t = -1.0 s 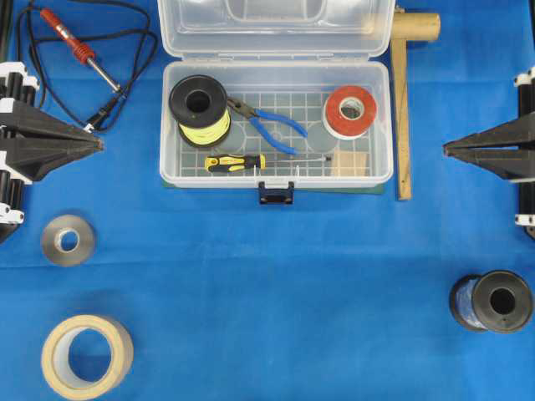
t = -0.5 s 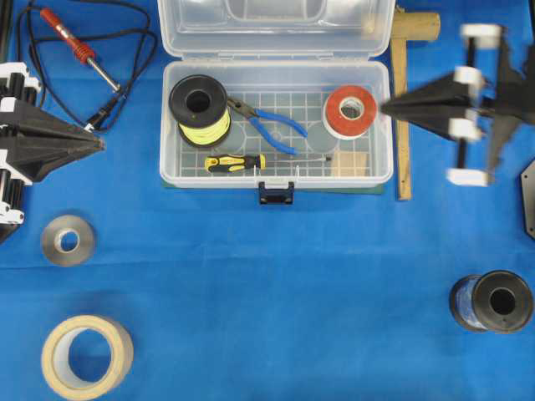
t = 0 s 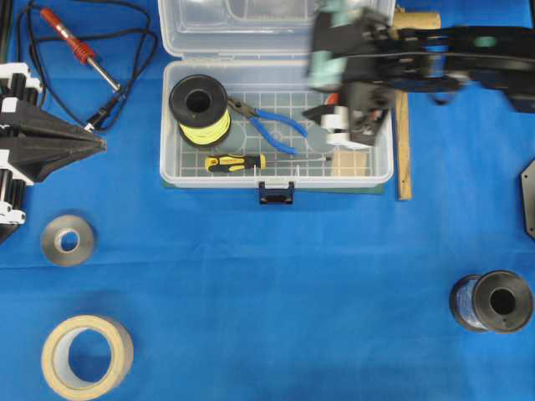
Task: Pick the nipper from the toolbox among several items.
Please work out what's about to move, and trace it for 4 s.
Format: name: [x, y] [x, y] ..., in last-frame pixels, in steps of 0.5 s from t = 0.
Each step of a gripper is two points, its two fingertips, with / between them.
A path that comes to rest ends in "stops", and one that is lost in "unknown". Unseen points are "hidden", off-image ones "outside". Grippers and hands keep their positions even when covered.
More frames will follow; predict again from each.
blue-handled nipper: [267, 124] [267, 124] [267, 123] [271, 87] [280, 155] [289, 225] [280, 261] stops
robot's right gripper: [300, 117]/[310, 70] [273, 130]/[280, 93] [274, 123]/[277, 111] [282, 84]/[285, 72] [319, 131]/[321, 116] [303, 224]/[304, 210] [289, 261]/[290, 248] [295, 273]/[298, 227] [342, 235]/[339, 175]

